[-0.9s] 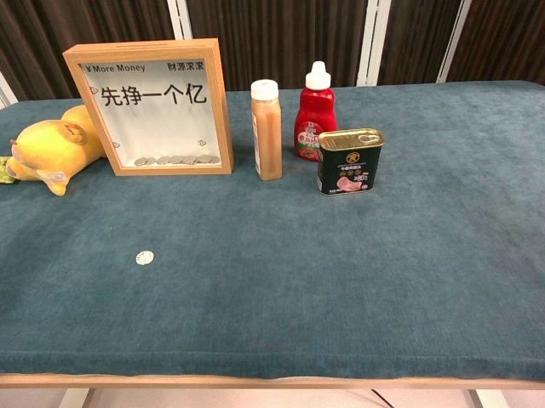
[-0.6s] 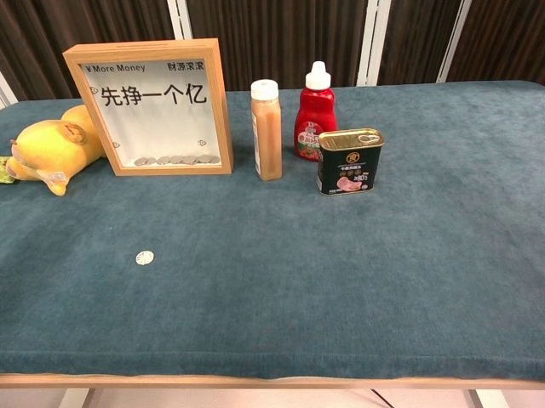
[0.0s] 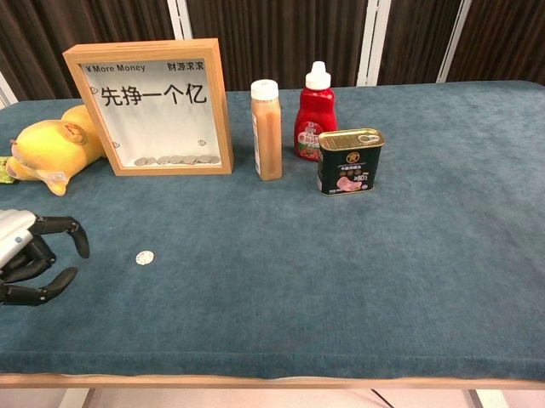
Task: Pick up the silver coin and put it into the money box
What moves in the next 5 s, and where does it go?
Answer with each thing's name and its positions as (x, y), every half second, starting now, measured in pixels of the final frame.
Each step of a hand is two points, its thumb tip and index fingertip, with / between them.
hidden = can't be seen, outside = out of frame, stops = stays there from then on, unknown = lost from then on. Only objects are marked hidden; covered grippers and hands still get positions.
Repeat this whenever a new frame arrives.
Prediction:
silver coin: (145, 258) (145, 258) (145, 258) (145, 258) (145, 258) (144, 253) (137, 253) (135, 249) (134, 196) (115, 36) (133, 19)
robot hand: (74, 270)/(85, 255) (118, 263)/(129, 244) (140, 266)/(151, 249) (138, 265)/(150, 250) (139, 266)/(151, 252) (139, 265)/(148, 252) (138, 257)/(141, 251) (137, 252)/(139, 247) (135, 199)/(136, 193) (120, 38)/(118, 28) (134, 25)/(132, 13)

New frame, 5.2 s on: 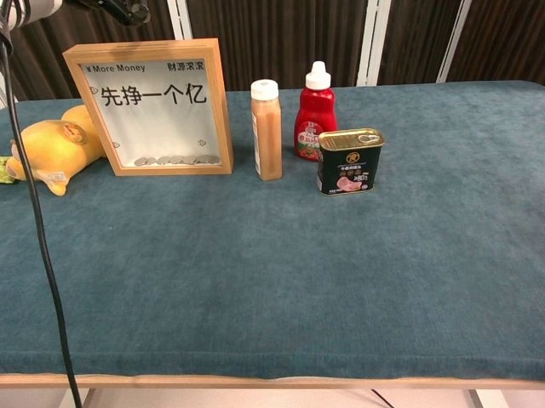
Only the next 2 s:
silver coin: (140, 13) (150, 31) (147, 38) (158, 112) (167, 160)
robot hand: (140, 20)/(138, 8) (146, 38)/(154, 25) (142, 44)/(151, 30) (141, 44)/(147, 15) (135, 24)/(134, 2)

